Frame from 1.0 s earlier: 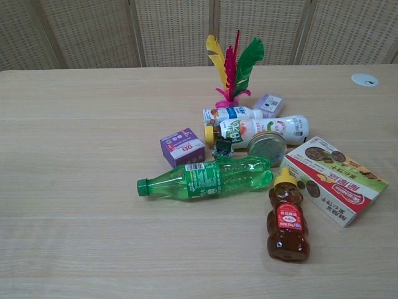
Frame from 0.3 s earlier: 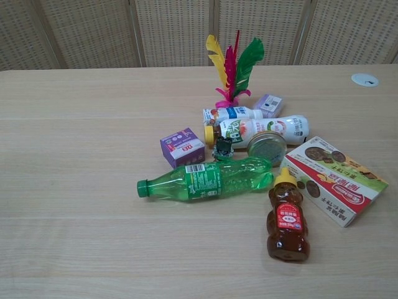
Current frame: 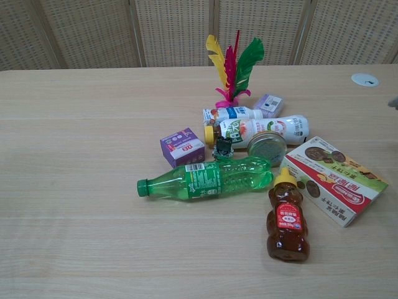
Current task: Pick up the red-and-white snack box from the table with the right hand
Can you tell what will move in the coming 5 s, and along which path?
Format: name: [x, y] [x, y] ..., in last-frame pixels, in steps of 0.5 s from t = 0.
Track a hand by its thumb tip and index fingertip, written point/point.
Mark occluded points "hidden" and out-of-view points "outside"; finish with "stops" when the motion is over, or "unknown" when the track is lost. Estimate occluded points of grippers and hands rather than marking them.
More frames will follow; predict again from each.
red-and-white snack box: [333, 180] [333, 180] [325, 174] [328, 158] [334, 150] [336, 150] [336, 150] [339, 145] [338, 138] [342, 125] [351, 107]
glass jar with metal lid: [267, 148] [267, 148] [260, 145] [256, 142] stops
right robot hand: [397, 166]/[388, 104] [372, 198]/[348, 135] [345, 196]/[327, 139] [352, 176]/[333, 135] [371, 157]/[354, 109] [373, 152]/[354, 99] [349, 167]/[333, 115] [352, 164]/[338, 114] [347, 157]/[329, 110] [348, 142]/[332, 96] [357, 124]/[340, 75]

